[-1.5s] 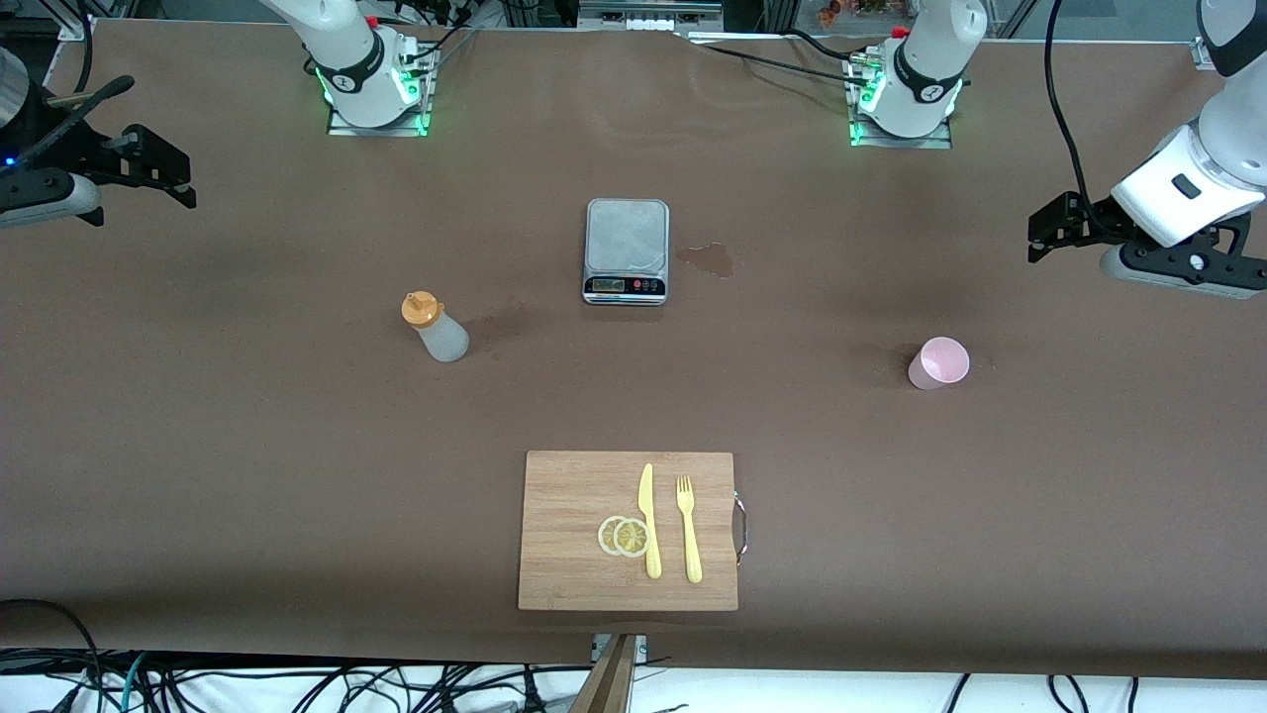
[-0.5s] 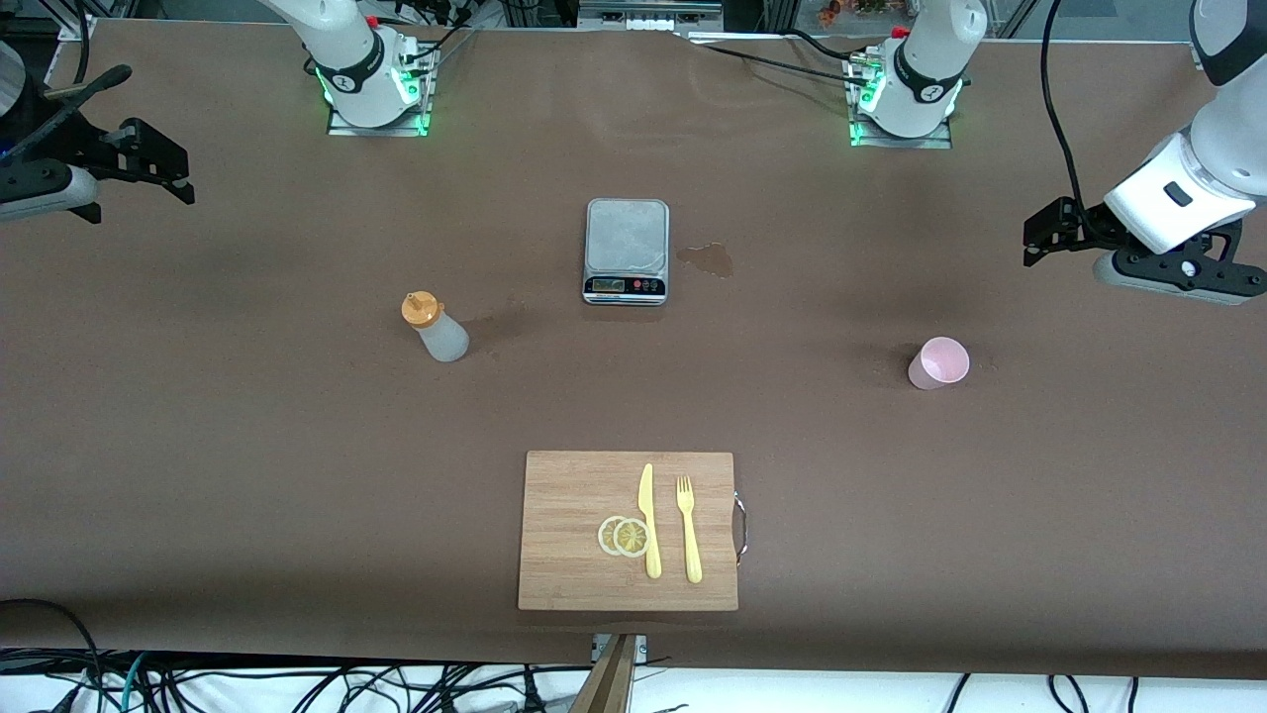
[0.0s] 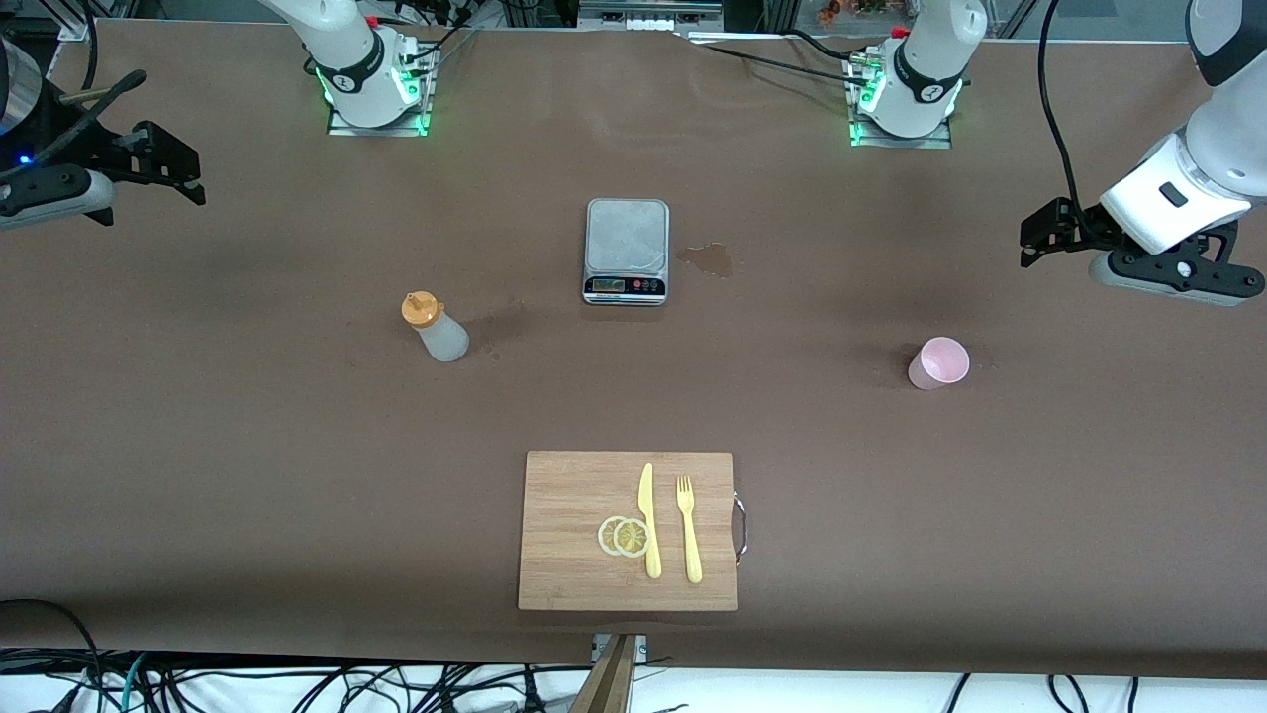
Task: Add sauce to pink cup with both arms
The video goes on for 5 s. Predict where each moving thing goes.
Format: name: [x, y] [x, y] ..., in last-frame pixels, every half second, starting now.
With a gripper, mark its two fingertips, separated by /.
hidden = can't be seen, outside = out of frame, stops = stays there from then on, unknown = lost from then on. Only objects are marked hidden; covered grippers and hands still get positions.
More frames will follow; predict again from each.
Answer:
pink cup: [938, 362] [938, 362] [938, 362] [938, 362] [938, 362] [938, 362] [938, 362] [938, 362] [912, 349] [813, 302] [677, 238]
robot's left gripper: [1026, 259]/[1104, 274] [1027, 261]/[1105, 275] [1026, 262]/[1104, 276] [1022, 267]/[1099, 281] [998, 311]/[1069, 325] [957, 367]/[1017, 378] [946, 355]/[998, 368] [946, 357]/[969, 363] [960, 362]/[963, 363] [831, 304]/[833, 304] [696, 227]/[698, 227]

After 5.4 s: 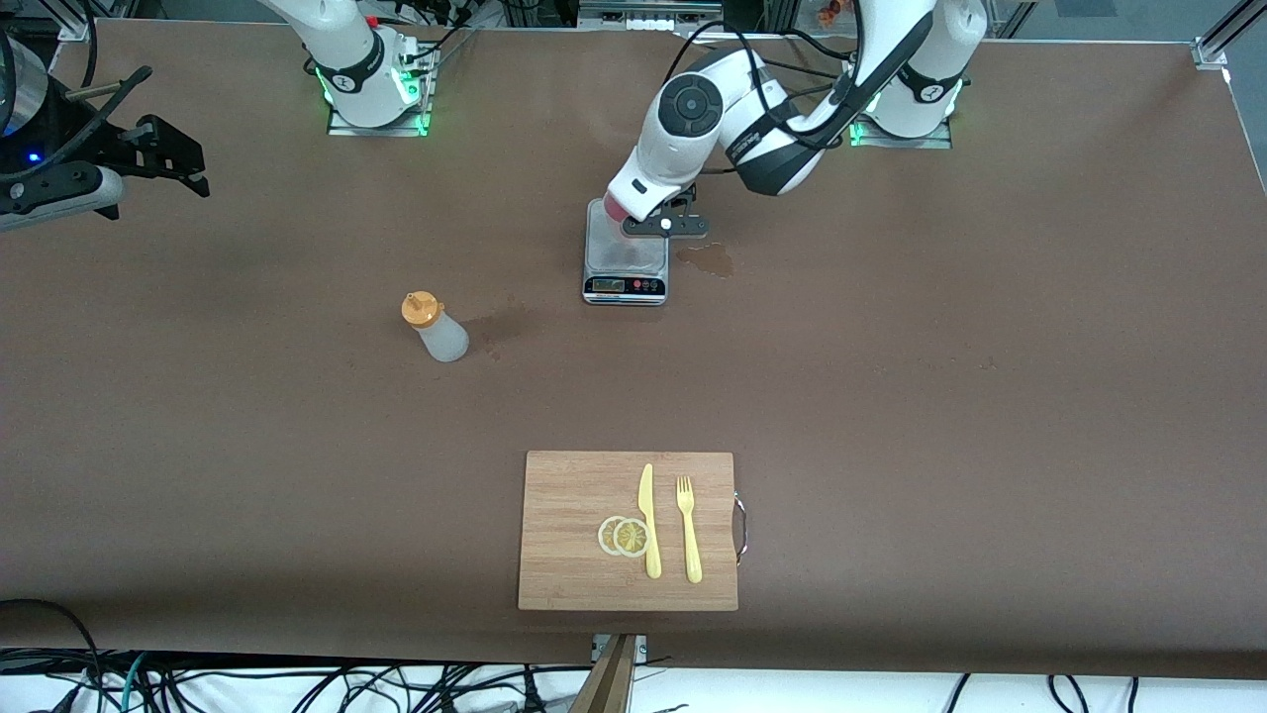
robot's left gripper: [646, 207]/[648, 207] [632, 222]/[657, 221] [654, 202]/[715, 196] [767, 229]/[839, 241] [965, 251]/[1042, 265] [1008, 259]/[1084, 268] [1018, 276]/[1096, 285] [1036, 281]/[1116, 288] stops
robot's right gripper: [118, 211]/[202, 190] [130, 225]/[213, 203] [142, 232]/[223, 209] [207, 241]/[273, 197] [255, 269]/[295, 208] [277, 310]/[283, 244] [349, 340]/[341, 287] [404, 346]/[399, 296] [433, 353]/[429, 302] [455, 359]/[452, 311] [476, 347]/[474, 313]

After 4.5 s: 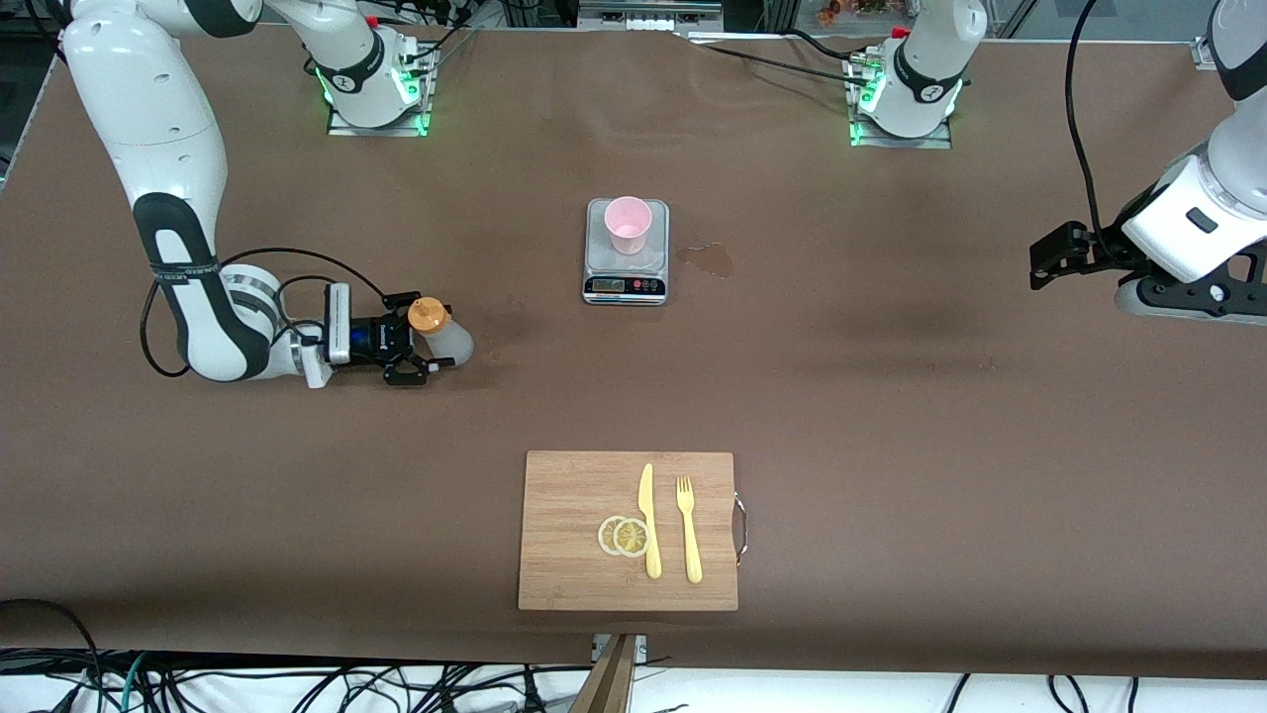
sauce bottle with orange cap: [440, 331] [448, 320] [456, 309] [465, 297] [487, 273] [517, 240] [530, 213] [534, 191] [538, 175] [547, 176] [548, 179]
robot's right gripper: [454, 359]/[451, 310] [475, 348]/[473, 312] [468, 349]/[467, 330] [487, 316]/[487, 300] [498, 289]/[499, 273] [517, 258]/[519, 243] [530, 227]/[533, 212] [541, 206]/[544, 194] [536, 197]/[540, 185] [547, 201]/[550, 189] [547, 200]/[550, 189]

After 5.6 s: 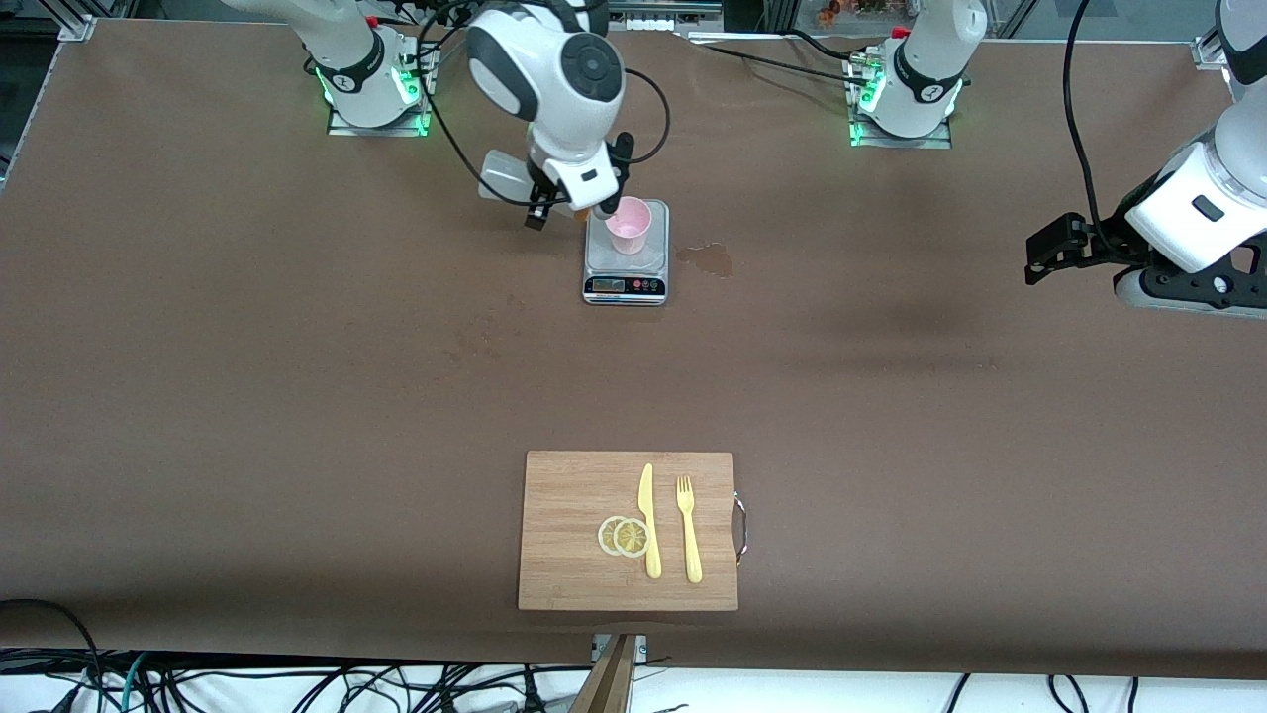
sauce bottle with orange cap: [538, 188] [472, 218] [405, 248] [361, 278] [398, 304] [412, 309] stops
robot's right gripper: [536, 210]/[539, 198] [463, 232]/[467, 217] [393, 264]/[394, 247] [390, 301]/[388, 287] [429, 306]/[428, 293] [440, 313]/[439, 297] [418, 333]/[417, 284] [349, 334]/[346, 284] [247, 322]/[249, 263] [193, 297]/[222, 236] [135, 230]/[204, 196]

